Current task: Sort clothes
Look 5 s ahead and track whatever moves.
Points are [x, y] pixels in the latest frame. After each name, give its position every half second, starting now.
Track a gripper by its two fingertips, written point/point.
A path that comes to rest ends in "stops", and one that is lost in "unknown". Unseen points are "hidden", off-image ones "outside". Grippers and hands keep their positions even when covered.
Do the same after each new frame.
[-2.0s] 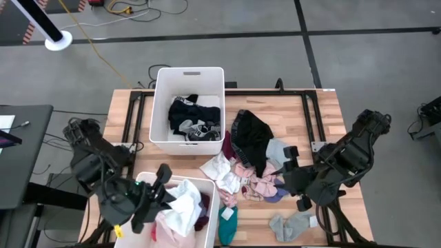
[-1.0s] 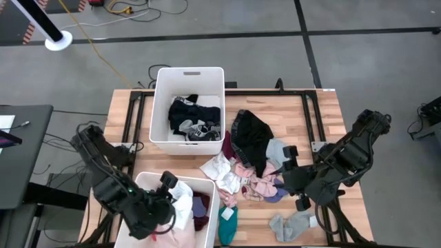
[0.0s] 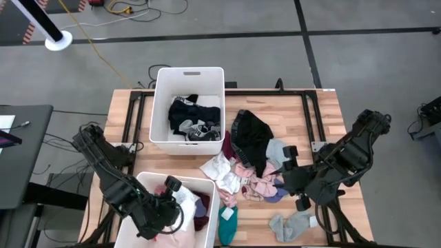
robot's left gripper: [180, 207]/[179, 208] [178, 205]/[176, 207] [182, 200]/[177, 211] [183, 204]/[174, 217] [195, 189]/[190, 203] [207, 179]/[202, 193] [207, 156]/[204, 172] [193, 169]/[188, 184] [193, 176]/[187, 190] stops
robot's right gripper: [273, 186]/[271, 175] [273, 186]/[270, 175] [267, 191]/[265, 180] [267, 190]/[264, 178] [272, 172]/[272, 161] [268, 171]/[268, 162] [268, 173]/[268, 165] [257, 162]/[258, 154] [244, 152]/[245, 141] [242, 163]/[243, 153] [248, 164]/[249, 155]

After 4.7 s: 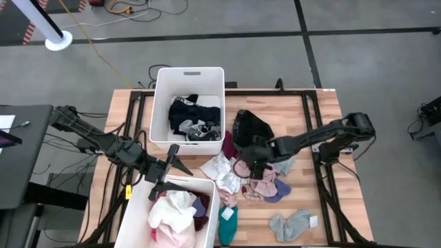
black underwear: [252, 138] [254, 136] [252, 137] [244, 142] [238, 143] [233, 144] [232, 148] [238, 148] [237, 145] [233, 141] [228, 138]
robot's left gripper: [193, 176]/[188, 190] [194, 176]/[187, 190] [194, 176]/[188, 190] [194, 176]/[188, 190] [195, 170]/[190, 185] [201, 145]/[199, 160] [216, 138]/[216, 153] [235, 142]/[235, 158] [232, 139]/[232, 157] [230, 130]/[232, 153] [234, 120]/[238, 140]
robot's right gripper: [247, 165]/[248, 155] [249, 159]/[249, 157] [246, 155]/[246, 155] [242, 149]/[242, 149] [240, 137]/[240, 137] [241, 131]/[241, 130] [241, 131]/[241, 131] [241, 131]/[241, 130] [240, 128]/[240, 127] [239, 120]/[239, 119] [225, 122]/[225, 121]

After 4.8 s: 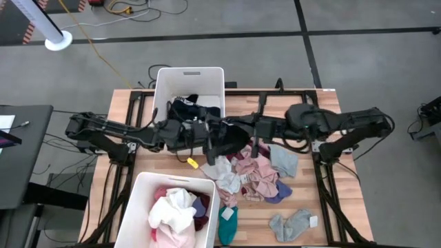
black underwear: [228, 138] [228, 138] [227, 137] [223, 121] [205, 93] [192, 95] [185, 102] [185, 111] [186, 117] [188, 123] [190, 127]
robot's left gripper: [232, 121]/[237, 143] [235, 125]/[237, 135] [234, 127]/[234, 127] [223, 102]/[223, 102] [206, 74]/[206, 74] [195, 74]/[195, 74] [194, 88]/[194, 88] [195, 103]/[195, 103] [195, 109]/[195, 111] [193, 107]/[195, 116] [192, 103]/[194, 114]
robot's right gripper: [228, 121]/[228, 120] [233, 123]/[233, 122] [242, 127]/[242, 126] [246, 131]/[247, 123] [257, 140]/[257, 131] [264, 151]/[265, 142] [271, 161]/[271, 152] [276, 166]/[276, 158] [274, 168]/[274, 159] [278, 165]/[278, 157] [279, 164]/[279, 156]

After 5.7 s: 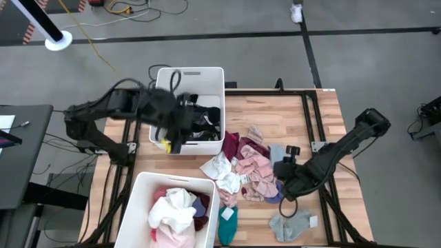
gray underwear: [283, 161] [283, 161] [283, 161] [283, 161] [282, 161] [280, 162] [275, 164] [266, 166] [255, 172] [245, 178] [240, 175]
robot's left gripper: [205, 123]/[202, 139] [195, 166]/[189, 182] [190, 191]/[182, 206] [191, 204]/[183, 218] [202, 199]/[195, 214] [218, 195]/[210, 209] [229, 184]/[221, 199] [245, 172]/[240, 189] [247, 166]/[241, 183] [247, 164]/[243, 177] [242, 166]/[242, 167]
robot's right gripper: [277, 168]/[279, 162] [281, 167]/[282, 161] [283, 167]/[284, 161] [282, 167]/[284, 162] [282, 164]/[282, 164] [281, 165]/[281, 165] [279, 160]/[279, 160] [269, 168]/[269, 168] [259, 172]/[259, 172] [251, 172]/[251, 172] [254, 174]/[254, 173]

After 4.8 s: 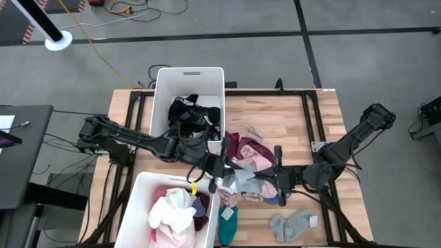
gray underwear: [243, 180] [236, 169] [218, 123] [199, 97] [191, 94] [186, 97] [189, 102] [190, 106] stops
robot's left gripper: [244, 172]/[244, 172] [238, 153]/[238, 153] [217, 106]/[217, 107] [194, 78]/[194, 78] [190, 79]/[190, 79] [185, 85]/[185, 85] [183, 86]/[185, 91] [188, 85]/[191, 91] [213, 97]/[213, 106] [219, 137]/[216, 146] [213, 170]/[208, 180]
robot's right gripper: [252, 175]/[252, 175] [255, 173]/[256, 164] [263, 173]/[264, 160] [271, 181]/[272, 170] [273, 184]/[274, 173] [273, 184]/[274, 173] [273, 184]/[273, 173] [273, 185]/[274, 174] [275, 189]/[275, 178] [281, 199]/[281, 188] [280, 221]/[280, 210]

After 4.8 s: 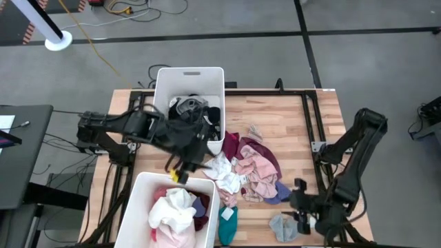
gray socks with tag: [291, 226] [291, 226] [291, 226] [288, 225] [281, 216] [269, 203] [252, 184] [240, 156] [234, 127] [229, 109] [225, 102]
robot's left gripper: [216, 159]/[212, 168] [208, 182]/[202, 191] [201, 189]/[195, 198] [191, 200]/[185, 209] [185, 198]/[180, 207] [183, 197]/[180, 206] [185, 198]/[183, 206] [191, 193]/[189, 201] [203, 196]/[200, 204] [217, 202]/[211, 210] [221, 196]/[215, 203]
robot's right gripper: [281, 212]/[281, 201] [280, 228]/[280, 218] [278, 224]/[279, 217] [277, 217]/[277, 216] [267, 206]/[267, 206] [259, 191]/[259, 191] [248, 170]/[248, 170] [243, 141]/[243, 141] [238, 111]/[238, 111] [238, 89]/[238, 89] [218, 72]/[218, 72]

